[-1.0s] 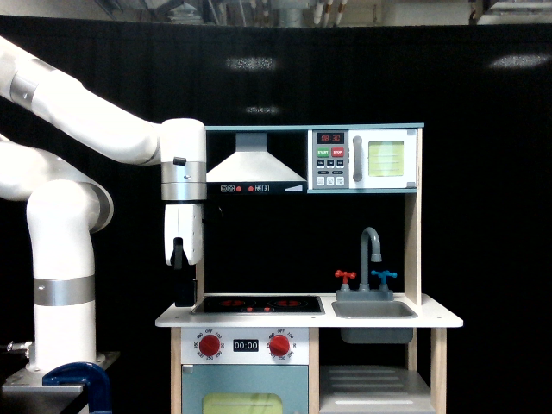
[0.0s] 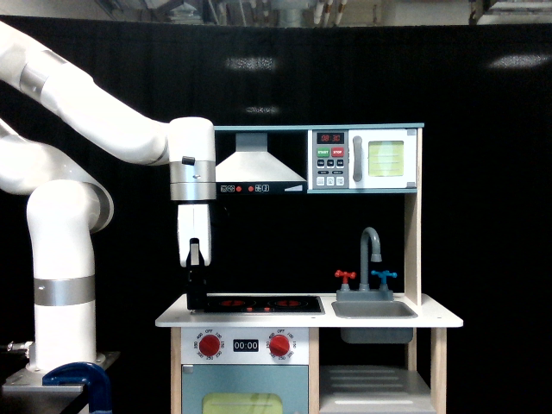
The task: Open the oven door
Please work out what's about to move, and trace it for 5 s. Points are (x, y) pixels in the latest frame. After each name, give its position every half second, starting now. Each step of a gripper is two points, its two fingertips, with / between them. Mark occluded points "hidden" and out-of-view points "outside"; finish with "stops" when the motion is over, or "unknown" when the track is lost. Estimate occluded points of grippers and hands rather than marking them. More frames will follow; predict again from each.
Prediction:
gripper: (201, 295)/(201, 305) (234, 275)/(258, 283) (274, 251)/(315, 258) (300, 233)/(346, 241) (311, 226)/(357, 232) (314, 220)/(360, 224) (317, 217)/(363, 220) (321, 201)/(366, 204) (325, 173)/(368, 176) (331, 162)/(372, 165) (337, 159)/(377, 162)

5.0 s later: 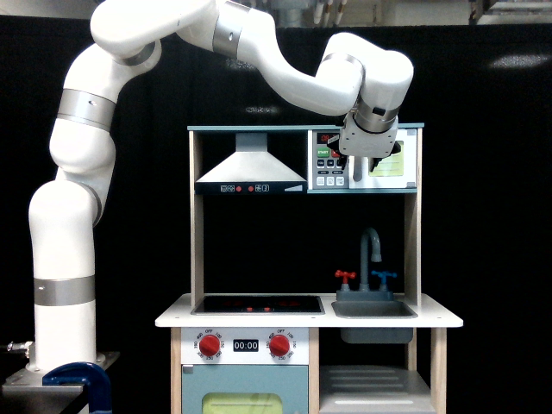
white toy microwave door: (383, 159) (383, 159) (383, 159) (383, 159) (384, 159) (387, 159) (394, 158) (402, 158) stops
gripper: (337, 159)/(377, 162) (339, 159)/(378, 161) (353, 162)/(362, 163) (356, 164)/(356, 164) (360, 163)/(360, 163) (371, 163)/(371, 163) (388, 162)/(388, 162) (403, 160)/(403, 160) (409, 161)/(409, 161) (393, 158)/(428, 160) (380, 157)/(425, 160)

